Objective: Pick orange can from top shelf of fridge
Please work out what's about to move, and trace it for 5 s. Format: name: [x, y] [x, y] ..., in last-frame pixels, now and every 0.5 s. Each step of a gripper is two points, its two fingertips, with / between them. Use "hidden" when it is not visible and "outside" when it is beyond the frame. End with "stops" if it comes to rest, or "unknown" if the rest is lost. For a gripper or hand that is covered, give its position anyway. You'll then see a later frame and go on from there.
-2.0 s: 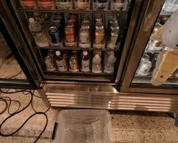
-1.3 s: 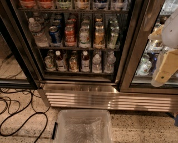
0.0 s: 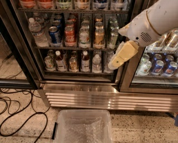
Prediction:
robot gripper: [111, 67]/[119, 31] [106, 64]/[117, 29] [92, 55]/[112, 25] [85, 49]/[108, 21] [81, 48]/[105, 20] [73, 43]/[98, 17] [62, 30]/[87, 7] [61, 30]/[86, 7] [56, 27]/[82, 6] [54, 21]/[80, 4] [65, 11]/[91, 2]

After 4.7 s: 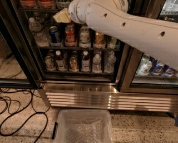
robot gripper: [55, 18]/[81, 3] [70, 7]/[95, 1] [77, 4]/[101, 1] [78, 5]/[101, 1] [76, 7]/[99, 3] [70, 3]/[95, 1] outside outside outside [69, 2]/[94, 2] [69, 3]/[94, 2]

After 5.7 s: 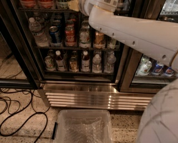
robot gripper: [69, 4]/[95, 3] [71, 3]/[94, 2] [72, 2]/[93, 1] [73, 2]/[92, 1] [74, 2]/[90, 1] [74, 2]/[89, 2] [74, 2]/[89, 2] [74, 2]/[89, 1] [74, 1]/[88, 1] [73, 0]/[88, 0] outside

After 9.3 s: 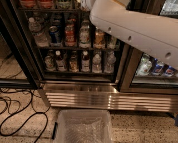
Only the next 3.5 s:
orange can: hidden [88, 2] [91, 8] [94, 16] [95, 19] [90, 40] [86, 57] [79, 71]
robot gripper: outside [80, 3]/[96, 3] [82, 9]/[98, 9] [85, 17]/[102, 18] [86, 20]/[102, 21] [83, 39]/[98, 42] [78, 56]/[93, 60] [70, 70]/[86, 74]

